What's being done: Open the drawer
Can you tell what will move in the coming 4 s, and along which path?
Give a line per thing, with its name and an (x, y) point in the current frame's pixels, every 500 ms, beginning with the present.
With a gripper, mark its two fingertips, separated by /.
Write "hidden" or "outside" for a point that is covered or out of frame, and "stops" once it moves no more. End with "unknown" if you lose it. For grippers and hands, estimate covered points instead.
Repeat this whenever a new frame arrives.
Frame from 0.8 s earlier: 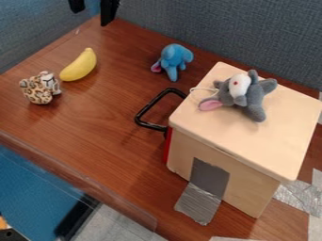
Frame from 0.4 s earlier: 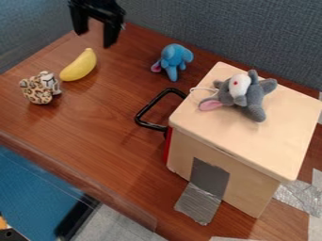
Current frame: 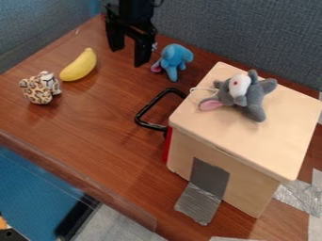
wooden drawer with red front: (231, 138) (231, 138) (231, 138) (230, 137) (223, 132) (196, 116) (178, 106) stops
black robot gripper: (118, 49)/(140, 65) (125, 66)/(145, 84) (132, 84)/(150, 103) (137, 101)/(150, 113) (137, 108)/(144, 113) (116, 94)/(124, 98) (100, 88)/(107, 91) (96, 58)/(116, 68) (94, 40)/(121, 55)

